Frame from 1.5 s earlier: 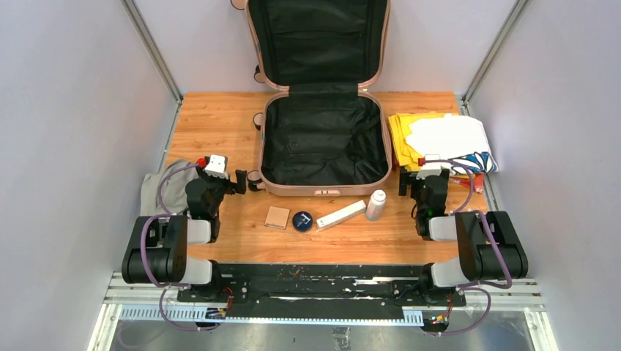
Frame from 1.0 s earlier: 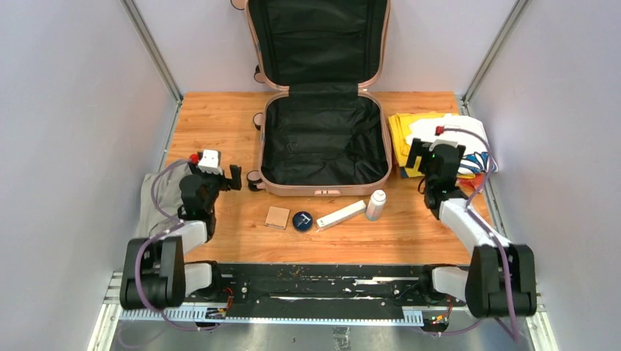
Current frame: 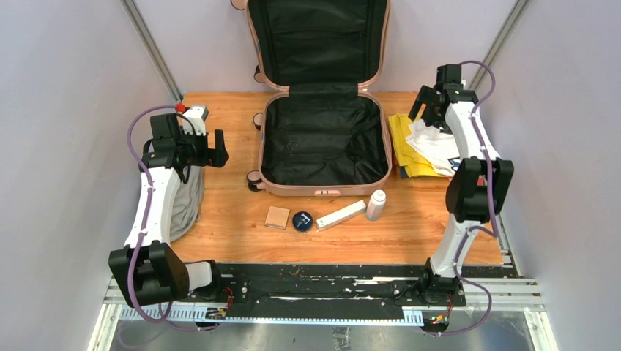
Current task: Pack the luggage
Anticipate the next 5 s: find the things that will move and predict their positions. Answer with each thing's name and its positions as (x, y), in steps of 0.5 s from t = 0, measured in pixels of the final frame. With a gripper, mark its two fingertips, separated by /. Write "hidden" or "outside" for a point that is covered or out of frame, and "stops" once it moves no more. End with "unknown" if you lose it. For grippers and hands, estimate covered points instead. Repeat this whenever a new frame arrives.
white shirt with blue print: (451, 143) (451, 143) (451, 143) (451, 143) (449, 144) (427, 139) (375, 139) (337, 154) (322, 149) (313, 145) (312, 143)
robot's left gripper: (202, 153)/(228, 156) (206, 155)/(232, 157) (205, 153)/(231, 155) (202, 153)/(228, 156) (198, 154)/(226, 158) (197, 154)/(225, 159) (197, 156)/(225, 162) (194, 157)/(222, 163) (193, 157)/(222, 163) (190, 161)/(220, 167) (190, 163)/(220, 171)
robot's right gripper: (414, 120)/(440, 130) (412, 125)/(434, 130) (418, 131)/(425, 133) (421, 132)/(428, 134) (422, 131)/(422, 131) (404, 109)/(405, 110) (346, 116)/(347, 116) (309, 134)/(309, 134) (294, 126)/(294, 126) (288, 118)/(288, 118) (286, 111)/(305, 124)

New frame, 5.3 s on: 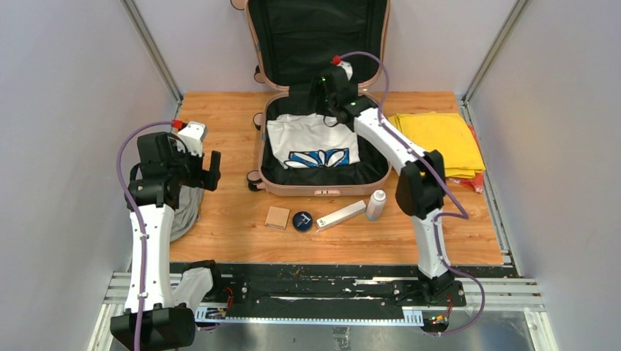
folded yellow cloth: (436, 145) (436, 145) (436, 145) (438, 145) (438, 145) (438, 145) (439, 145) (441, 143) (439, 134) (416, 118) (377, 120)
robot's right gripper: (308, 104)/(329, 109) (397, 110)/(420, 117) (399, 129)/(424, 136) (394, 136)/(419, 142) (397, 138)/(419, 143) (405, 138)/(416, 141) (407, 137)/(416, 141) (415, 131)/(422, 135) (425, 118)/(432, 123) (427, 94)/(435, 99) (364, 100)/(371, 104)

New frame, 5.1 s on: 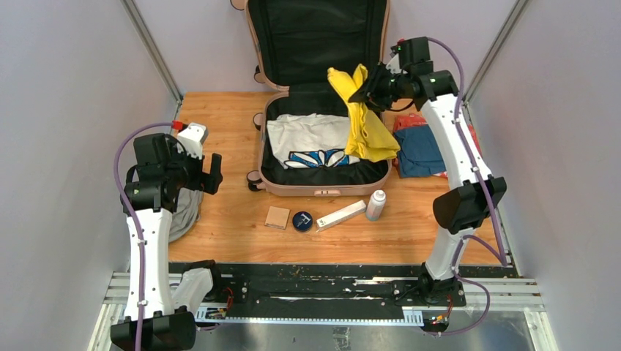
folded yellow cloth: (366, 120) (346, 133) (326, 146) (319, 147) (315, 146) stops
robot's left gripper: (193, 168)/(222, 177) (193, 169)/(222, 178) (191, 169)/(220, 179) (190, 169)/(219, 179) (190, 170)/(220, 181) (191, 171)/(220, 182) (190, 172)/(219, 183) (190, 173)/(219, 184) (190, 180)/(219, 190) stops
robot's right gripper: (351, 100)/(357, 105) (327, 117)/(333, 121) (299, 129)/(305, 134) (294, 128)/(299, 133) (280, 127)/(295, 141) (286, 117)/(294, 124) (284, 129)/(288, 133) (285, 125)/(296, 136) (297, 129)/(309, 141) (327, 111)/(351, 119) (408, 132)/(431, 143)

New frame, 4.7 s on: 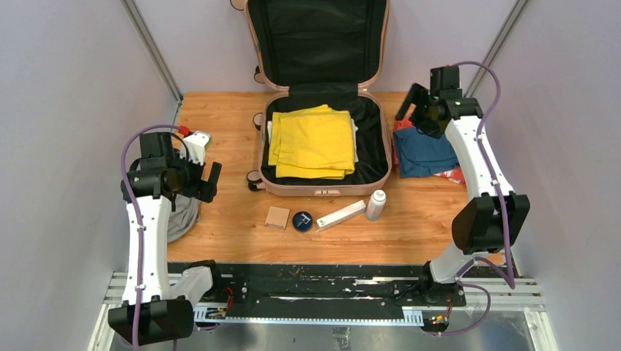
folded dark blue cloth: (431, 149) (431, 149) (430, 150) (429, 151) (429, 151) (430, 151) (430, 152) (431, 153) (431, 154) (415, 143) (368, 133)
robot's right gripper: (396, 118)/(420, 131) (403, 131)/(425, 140) (398, 136)/(418, 144) (404, 142)/(412, 145) (407, 140)/(414, 143) (399, 127)/(418, 137) (397, 135)/(415, 143) (405, 141)/(407, 142) (412, 143)/(412, 143) (403, 129)/(404, 129) (352, 114)/(353, 114)

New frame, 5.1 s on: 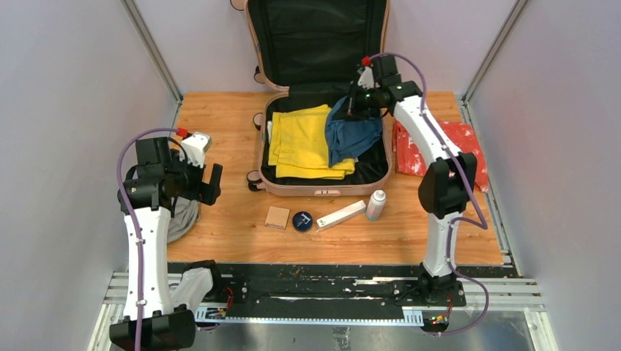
folded dark blue cloth: (352, 132) (324, 142) (309, 149) (306, 147) stops
robot's left gripper: (192, 181)/(220, 191) (190, 181)/(219, 191) (190, 181)/(219, 191) (190, 181)/(220, 191) (193, 181)/(221, 191) (191, 180)/(220, 190) (191, 179)/(220, 189) (191, 179)/(220, 189) (192, 179)/(220, 189) (197, 180)/(225, 189) (238, 153)/(259, 168)
robot's right gripper: (336, 118)/(337, 119) (300, 132)/(300, 132) (283, 146)/(285, 146) (281, 144)/(301, 148) (325, 142)/(342, 149) (327, 136)/(334, 140) (320, 129)/(330, 135) (390, 91)/(412, 105) (398, 133)/(420, 143) (393, 132)/(416, 139) (393, 126)/(416, 134)

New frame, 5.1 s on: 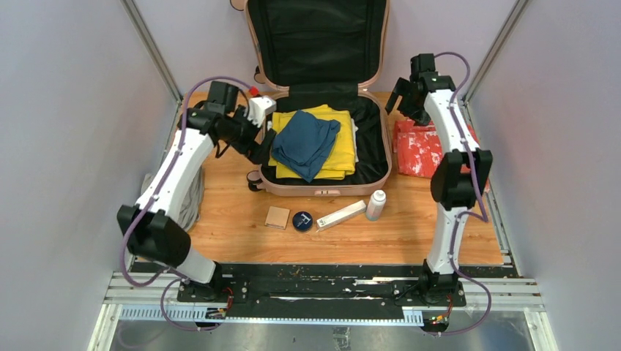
robot's left gripper: (250, 142)/(270, 159) (276, 140)/(282, 166) (277, 135)/(277, 160) (282, 145)/(282, 154) (289, 159)/(289, 163) (288, 160)/(290, 179) (233, 124)/(254, 146) (211, 156)/(235, 174) (209, 156)/(234, 174) (209, 160)/(234, 178) (211, 161)/(236, 178)
robot's right gripper: (389, 114)/(413, 125) (325, 129)/(345, 137) (319, 134)/(330, 140) (323, 135)/(325, 136) (321, 129)/(322, 130) (316, 124)/(330, 132) (299, 109)/(313, 114) (278, 148)/(288, 153) (319, 108)/(337, 119) (394, 129)/(418, 136) (396, 137)/(417, 142)

